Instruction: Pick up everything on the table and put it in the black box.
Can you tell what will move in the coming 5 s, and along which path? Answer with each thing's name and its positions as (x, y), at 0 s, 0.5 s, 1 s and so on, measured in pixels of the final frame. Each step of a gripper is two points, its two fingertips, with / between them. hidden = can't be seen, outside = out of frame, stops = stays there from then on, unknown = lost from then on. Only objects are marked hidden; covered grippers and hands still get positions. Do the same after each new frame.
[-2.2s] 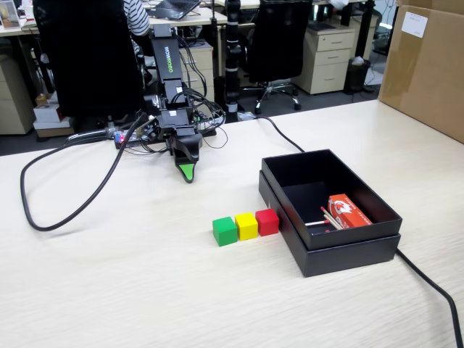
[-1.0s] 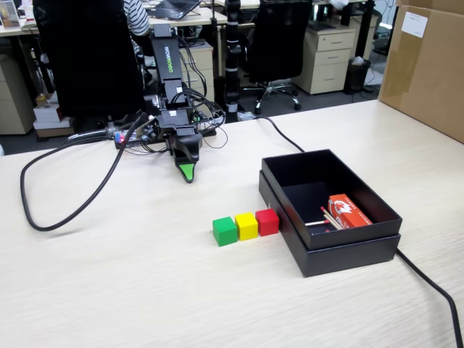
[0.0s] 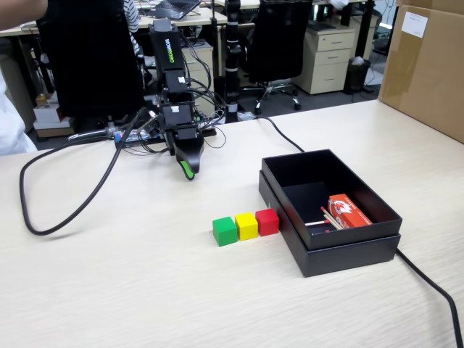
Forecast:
green cube: (225, 231) (225, 231) (225, 231) (226, 217) (228, 192) (257, 174) (312, 173) (308, 193) (310, 199) stops
black robot gripper: (191, 179)/(196, 173) (200, 185)/(205, 186) (213, 211)/(218, 218) (220, 213)/(225, 222) (223, 195)/(230, 202) (252, 180)/(262, 186) (304, 176)/(320, 183) (299, 188)/(317, 193) (289, 154)/(317, 144) (272, 180)/(294, 180) (255, 206)/(271, 215)

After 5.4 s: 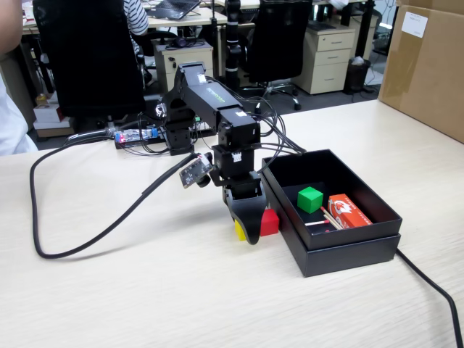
yellow cube: (246, 226) (244, 225) (273, 200) (310, 170) (314, 178) (318, 185) stops
red cube: (267, 222) (267, 222) (267, 222) (267, 222) (267, 222) (267, 222) (267, 222) (267, 222) (267, 222) (267, 222) (265, 208)
black robot gripper: (241, 227)/(253, 244) (240, 228)/(246, 240) (268, 203)/(278, 213) (302, 170)/(318, 179) (305, 175)/(327, 181) (308, 179)/(337, 183) (298, 155)/(325, 146) (251, 187)/(270, 194) (252, 206)/(272, 222) (258, 221)/(274, 238) (258, 211)/(266, 222)

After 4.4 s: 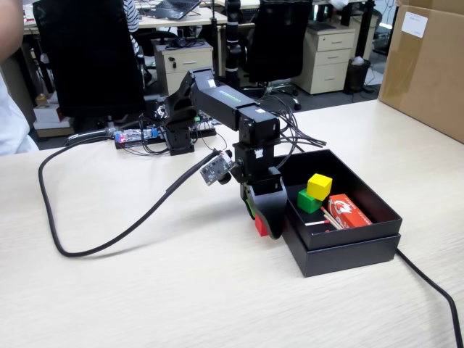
yellow cube: (319, 187) (319, 187) (319, 187) (319, 187) (320, 188) (326, 218) stops
red cube: (267, 222) (265, 220) (263, 157) (300, 162) (297, 181) (294, 192) stops
black robot gripper: (257, 220)/(276, 239) (259, 223)/(267, 235) (254, 164)/(265, 170) (293, 166)/(307, 175) (289, 185)/(304, 194) (287, 171)/(315, 175) (225, 138)/(238, 130) (199, 136)/(205, 122) (197, 155)/(202, 138) (194, 174)/(200, 154) (193, 181)/(199, 161)

